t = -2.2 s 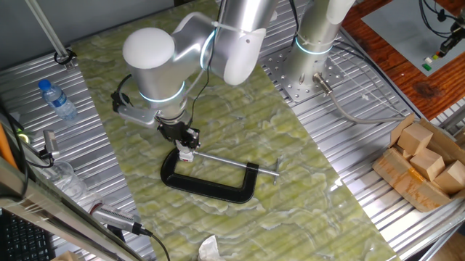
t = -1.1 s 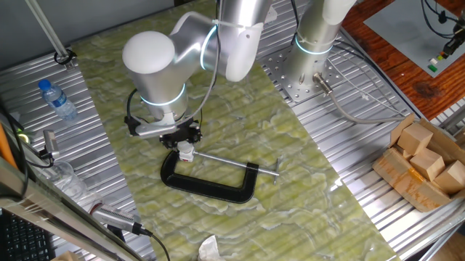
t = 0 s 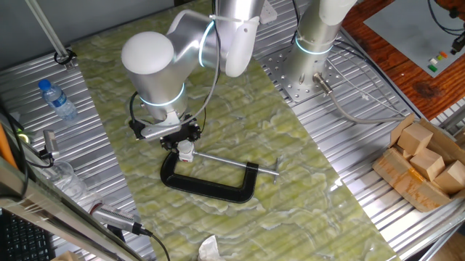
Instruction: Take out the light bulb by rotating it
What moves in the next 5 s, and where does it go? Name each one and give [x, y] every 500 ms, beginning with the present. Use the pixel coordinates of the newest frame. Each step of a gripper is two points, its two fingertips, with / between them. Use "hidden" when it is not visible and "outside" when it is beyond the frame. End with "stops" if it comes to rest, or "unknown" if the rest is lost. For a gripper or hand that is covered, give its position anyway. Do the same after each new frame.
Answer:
gripper: [195, 143]/[181, 148] [199, 143]/[176, 146] [199, 148]/[176, 141] [194, 151]/[181, 140] [192, 151]/[181, 138] [192, 150]/[181, 137] [191, 150]/[182, 139] [192, 150]/[182, 141] [193, 148]/[181, 142] stops

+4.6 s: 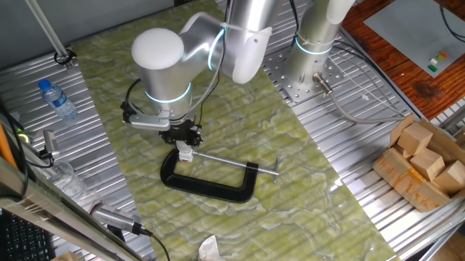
small white light bulb: [184, 146] [184, 146] [184, 146] [183, 145] [182, 148] [181, 152] [183, 156] [184, 159] [183, 161] [182, 162] [180, 164]
gripper: [195, 145]/[180, 145] [195, 144]/[180, 146] [194, 142]/[180, 145] [194, 142]/[180, 143] [194, 145]/[179, 144] [193, 154]/[180, 149] [194, 160]/[183, 152] [196, 161]/[184, 154] [194, 163]/[182, 156] [192, 165]/[180, 158] [191, 167]/[179, 160]

